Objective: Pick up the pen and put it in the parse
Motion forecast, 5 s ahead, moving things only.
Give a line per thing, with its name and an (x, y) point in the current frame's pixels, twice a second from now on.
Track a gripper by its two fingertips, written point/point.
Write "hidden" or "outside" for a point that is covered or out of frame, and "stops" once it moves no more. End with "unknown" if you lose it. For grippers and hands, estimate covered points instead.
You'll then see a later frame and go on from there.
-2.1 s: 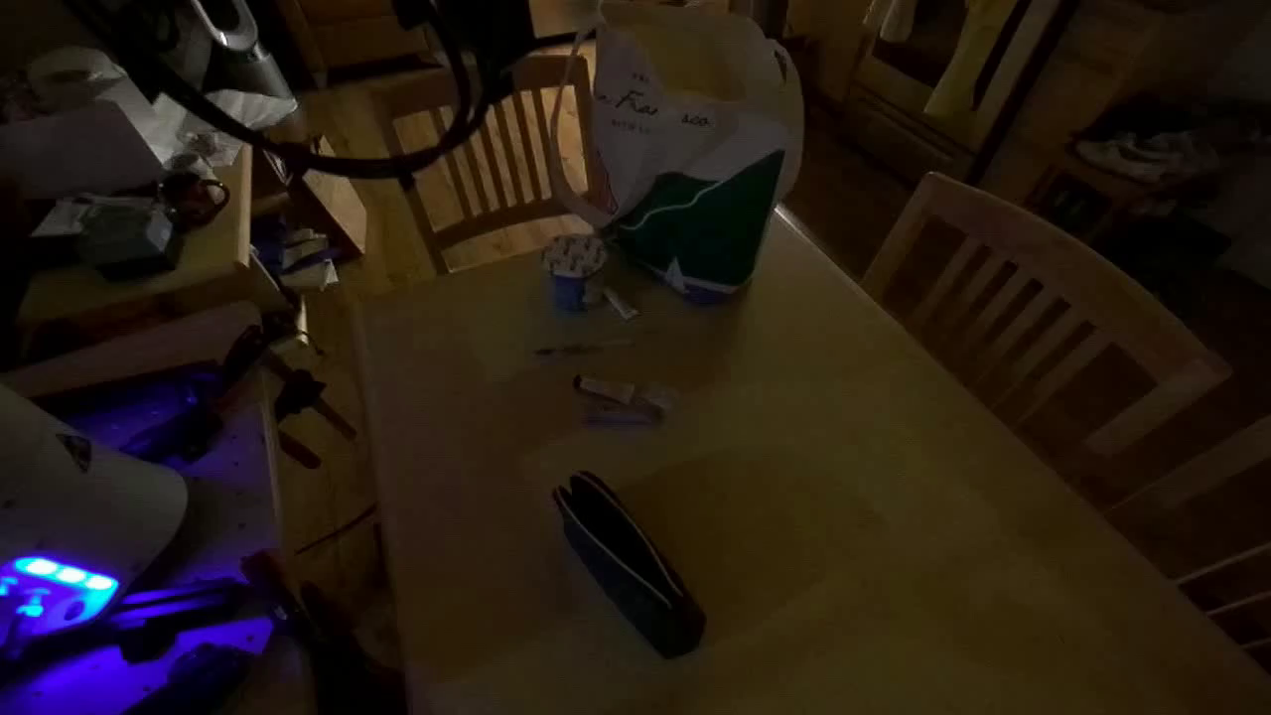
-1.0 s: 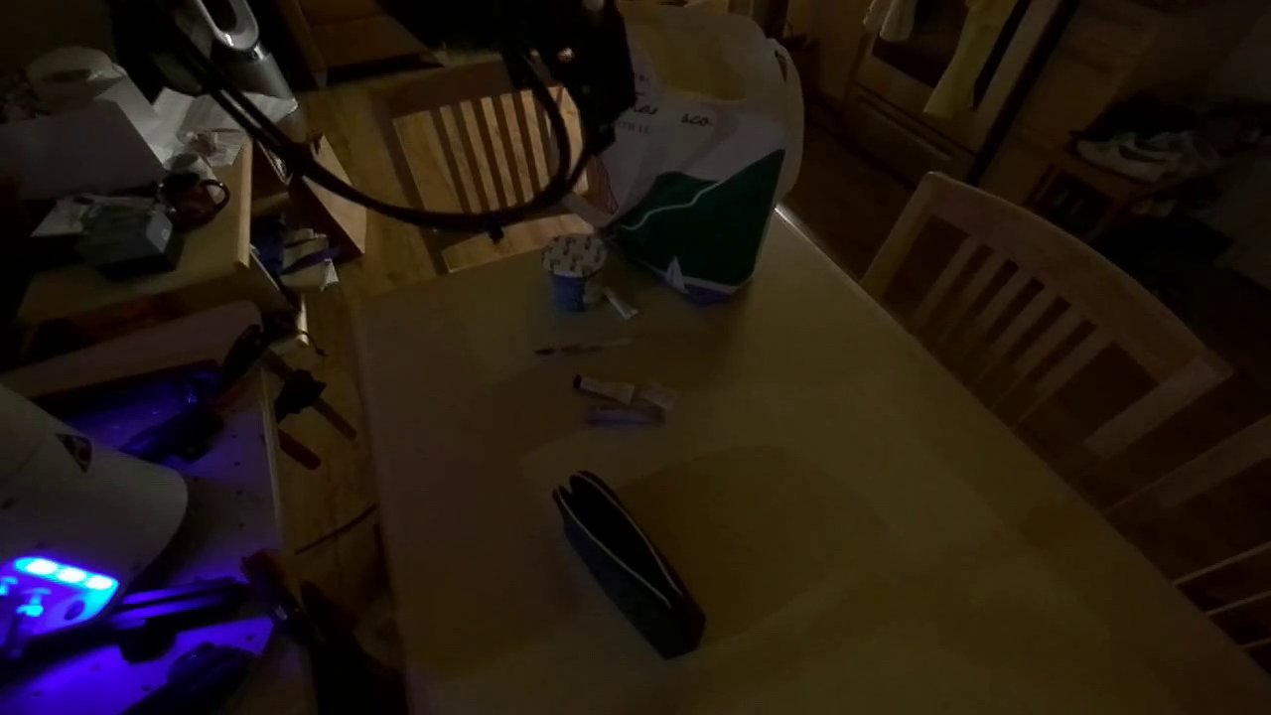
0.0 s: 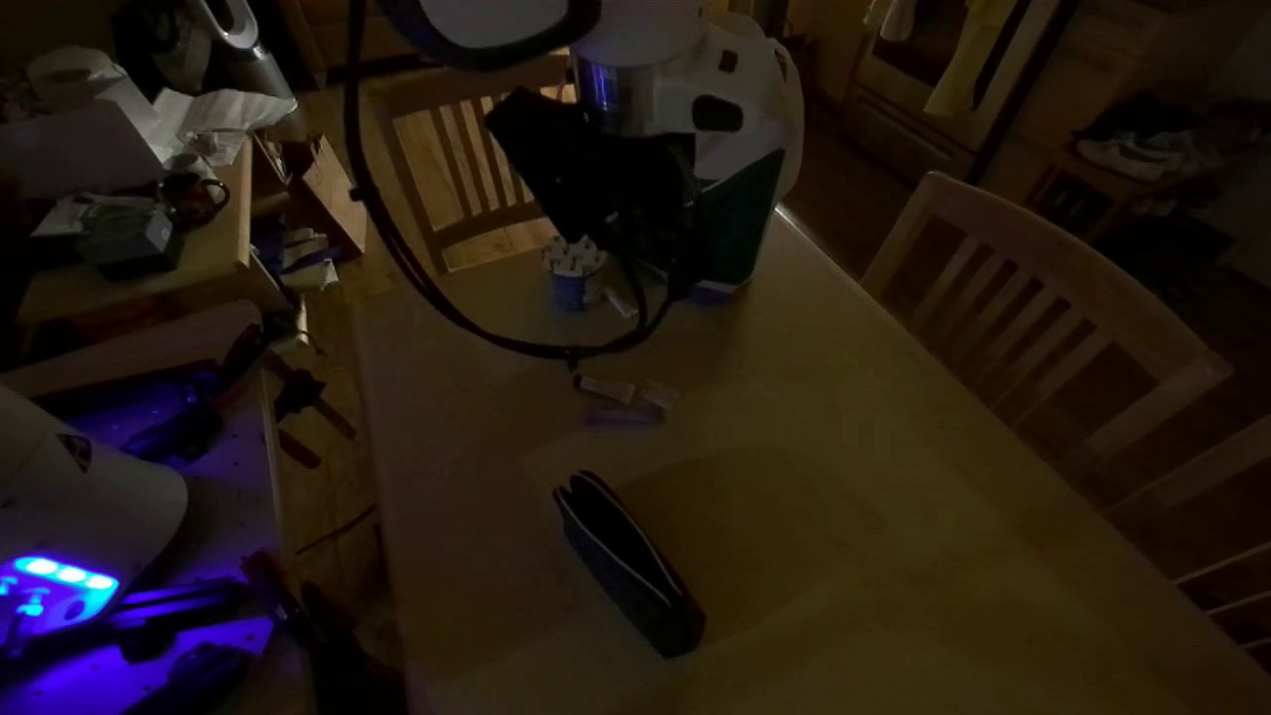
purple pen: (584, 348) (584, 348) (584, 348) (584, 348) (584, 348) (584, 348) (584, 348) (585, 354) (588, 370) stops
gripper: (677, 296)/(634, 241) (653, 336)/(629, 283) (650, 343)/(628, 291) (632, 347)/(611, 300) (608, 358)/(588, 312) (601, 370)/(581, 330) (613, 369)/(597, 341) (620, 361)/(617, 355) (622, 379)/(622, 379) (619, 373)/(615, 361) (633, 357)/(614, 326)

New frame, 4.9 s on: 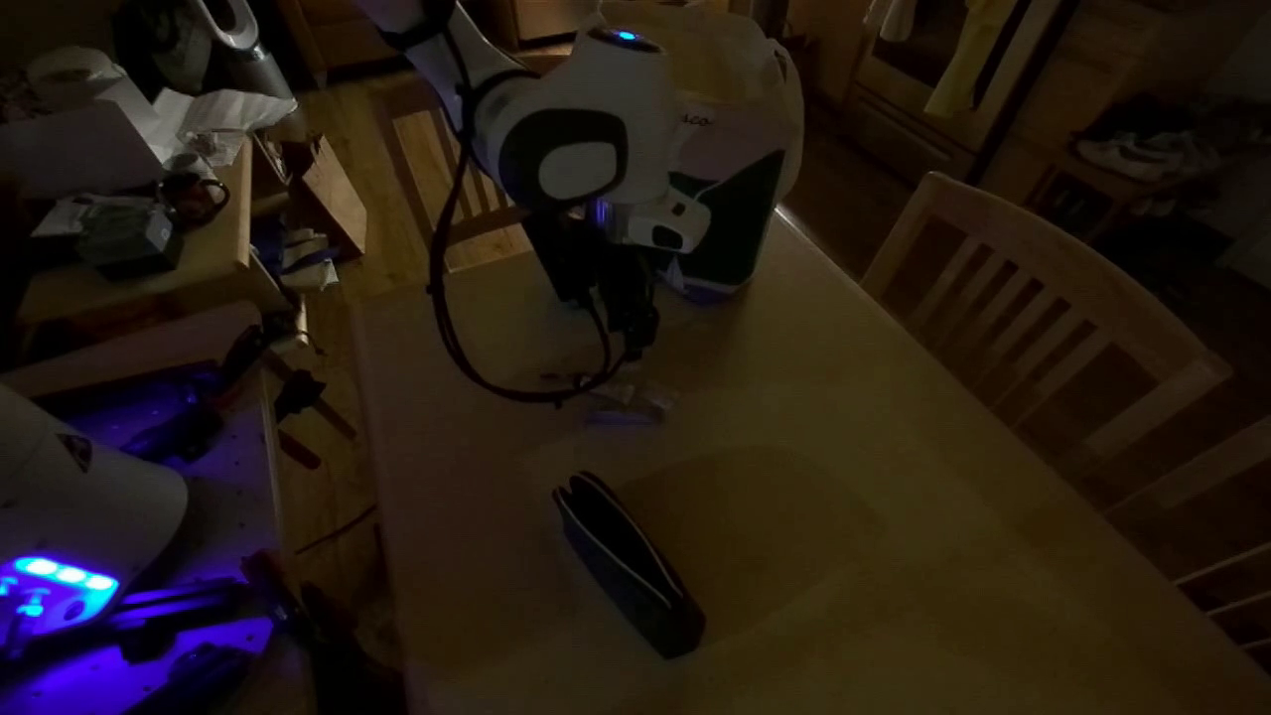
gripper: (632, 358)/(616, 332) (629, 365)/(604, 323) (621, 369)/(596, 325) (616, 363)/(601, 336) (624, 380)/(604, 337) (630, 388)/(613, 340) (635, 390)/(618, 343) (633, 391)/(621, 344) (633, 378)/(625, 351) (631, 366)/(629, 360) (627, 369)/(626, 363)

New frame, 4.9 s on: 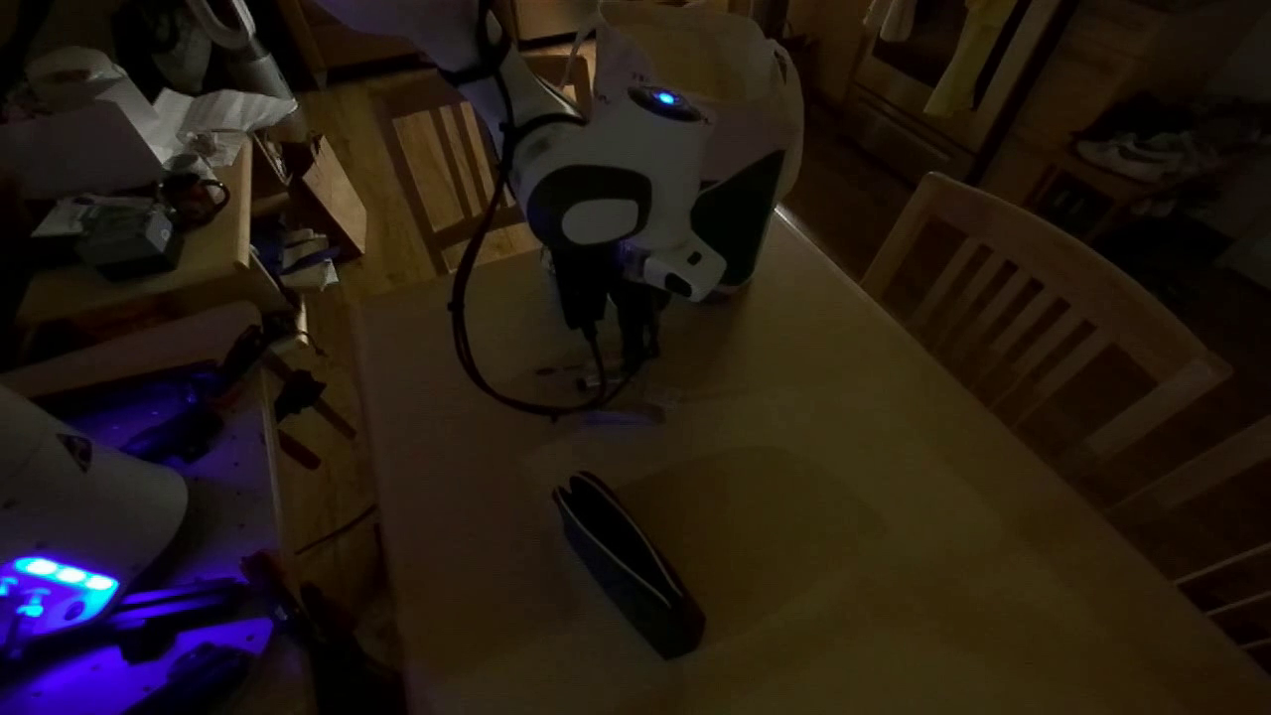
purple pen: (586, 365) (580, 353) (574, 341) (570, 334) (570, 347) (570, 359) (577, 352) (527, 364) (503, 383) (504, 401) (504, 417)
gripper: (630, 368)/(629, 362) (616, 355)/(615, 350) (600, 327)/(599, 322) (625, 341)/(627, 336) (628, 345)/(630, 340) (612, 381)/(619, 376) (617, 370)/(623, 364) (557, 414)/(566, 406) (540, 421)/(549, 414) (534, 459)/(544, 451) (535, 469)/(545, 462)

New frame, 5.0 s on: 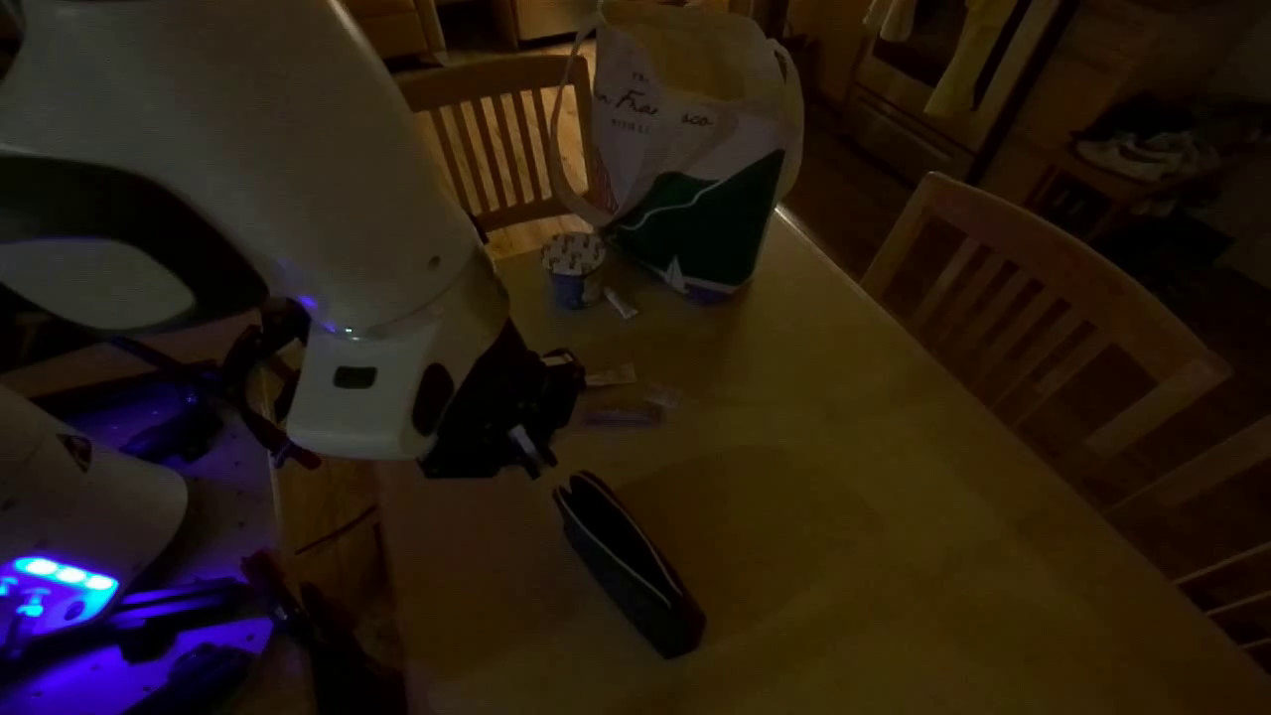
purple pen: (504, 417) (517, 423) (517, 413) (520, 374) (527, 435) (530, 458) hidden hidden hidden hidden hidden
gripper: (535, 469)/(545, 462) (549, 470)/(560, 463) (549, 469)/(559, 460) (556, 431)/(567, 423) (545, 500)/(557, 494) (550, 519)/(561, 514) (579, 544)/(590, 537) (615, 543)/(624, 537) (635, 547)/(644, 541) (635, 563)/(645, 556) (625, 550)/(635, 542)

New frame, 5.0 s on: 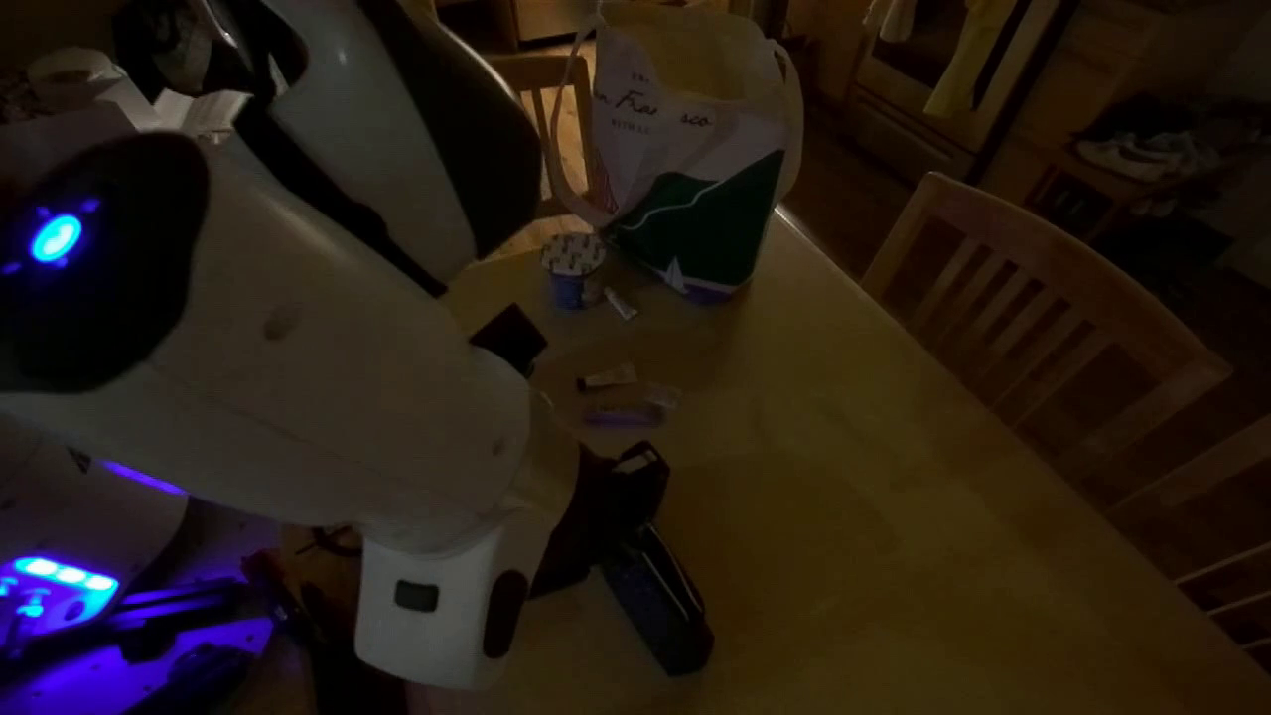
purple pen: hidden (594, 451) hidden hidden hidden hidden hidden hidden hidden (654, 571) (659, 593)
gripper: (625, 550)/(635, 542) (638, 502)/(648, 492) (622, 495)/(632, 486) (602, 519)/(612, 510) (601, 541)/(611, 533) (604, 549)/(613, 542) (619, 558)/(628, 550) (636, 564)/(645, 555) (665, 586)/(675, 576) (697, 619)/(707, 609) (702, 654)/(713, 643)

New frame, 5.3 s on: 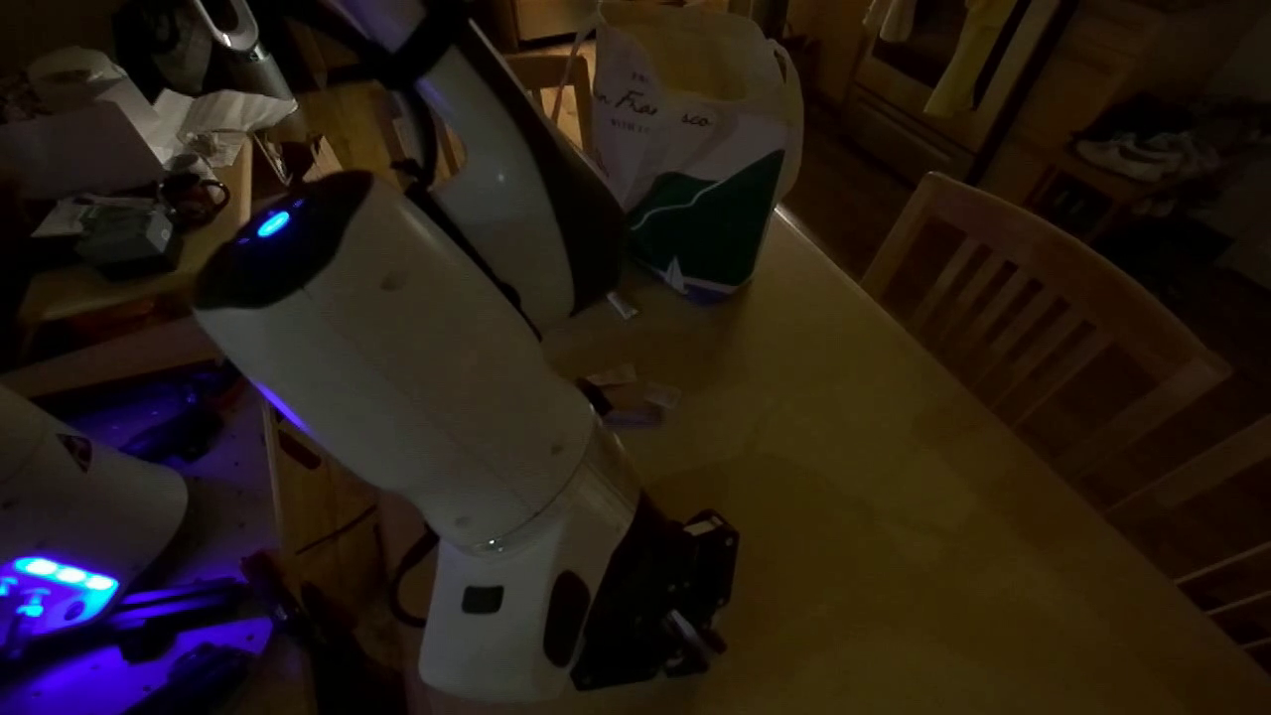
purple pen: (659, 600) (667, 594) (694, 571) (710, 565) (705, 568) (706, 606) (733, 657) (756, 668) (731, 681) (710, 666) (647, 582)
gripper: (701, 655)/(712, 644) (708, 655)/(719, 644) (742, 618)/(753, 607) (751, 620)/(761, 608) (748, 619)/(758, 608) (747, 646)/(757, 635) outside outside/(836, 712) outside outside (673, 633)/(683, 625)

